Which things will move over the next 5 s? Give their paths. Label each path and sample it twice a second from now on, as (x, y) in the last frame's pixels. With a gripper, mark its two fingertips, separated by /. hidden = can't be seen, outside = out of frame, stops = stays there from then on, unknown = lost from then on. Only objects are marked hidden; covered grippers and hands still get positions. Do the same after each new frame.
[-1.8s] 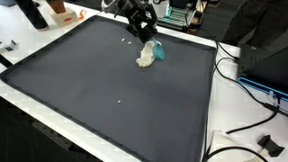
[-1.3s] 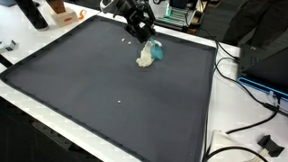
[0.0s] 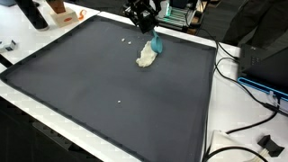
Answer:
teal measuring scoop: (156, 42) (156, 36) (154, 30) (154, 24) (157, 19) (158, 18) (158, 19) (158, 20) (158, 30) (155, 36) (153, 40)
gripper: (149, 32)/(158, 27) (151, 24)/(161, 21) (151, 16)/(162, 15) (152, 9)/(164, 10) (156, 2)/(169, 3) (158, 0)/(170, 1) (154, 3)/outside (151, 8)/(161, 1) (150, 22)/(157, 14) (147, 31)/(153, 23) (144, 36)/(149, 29)

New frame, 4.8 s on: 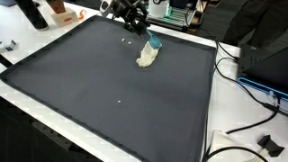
teal measuring scoop: (153, 40) (152, 41) (152, 41) (152, 42) (151, 42) (152, 42) (152, 42) (153, 41) (154, 38) (156, 32) (155, 24)
gripper: (145, 34)/(151, 27) (143, 37)/(148, 30) (142, 37)/(147, 31) (142, 37)/(147, 31) (141, 37)/(147, 31) (142, 38)/(147, 31) (143, 37)/(148, 31) (144, 36)/(150, 29) (145, 33)/(152, 25) (147, 25)/(154, 17) (148, 14)/(156, 8)

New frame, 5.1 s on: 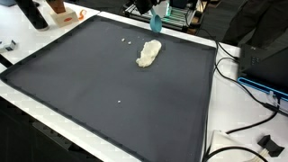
teal measuring scoop: (155, 22) (152, 16) (148, 12) (145, 10) (144, 11) (144, 12) (137, 14) (131, 15) (130, 17) (130, 22) (130, 28)
gripper: (147, 11)/(156, 6) (146, 3)/(155, 0) outside outside outside outside outside/(145, 4) (131, 2)/(137, 12) (134, 7)/(139, 18) (135, 15)/(140, 25) (135, 21)/(140, 31)

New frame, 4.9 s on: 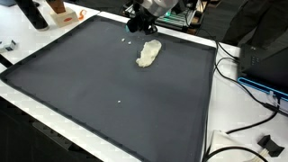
teal measuring scoop: (130, 27) (129, 30) (129, 34) (130, 40) (131, 43) (132, 46) (132, 44) (137, 40) (142, 36) (148, 32) (151, 31)
gripper: (135, 20)/(140, 30) (134, 23)/(140, 33) (135, 26)/(141, 36) (136, 32)/(144, 41) (138, 35)/(146, 44) (137, 35)/(146, 44) (136, 32)/(146, 40) (141, 27)/(152, 34) (144, 21)/(156, 27) (148, 16)/(161, 20) (150, 15)/(162, 18)

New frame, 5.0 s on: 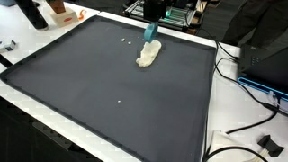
teal measuring scoop: (151, 31) (156, 33) (165, 38) (167, 39) (169, 38) (168, 38) (169, 38) (170, 37) (172, 33) (170, 30) (165, 23)
gripper: (150, 15)/(162, 18) (153, 18)/(166, 19) (160, 25)/(172, 23) (161, 29)/(172, 26) (162, 29)/(171, 26) (160, 30)/(169, 28) (161, 30)/(169, 28) (162, 28)/(170, 27) (165, 24)/(174, 23) (165, 18)/(174, 19) (163, 9)/(173, 12)

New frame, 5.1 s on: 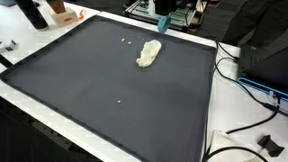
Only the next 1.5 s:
teal measuring scoop: (165, 23) (164, 18) (165, 11) (166, 9)
gripper: (162, 8)/(173, 11) (165, 1)/(177, 5) outside outside

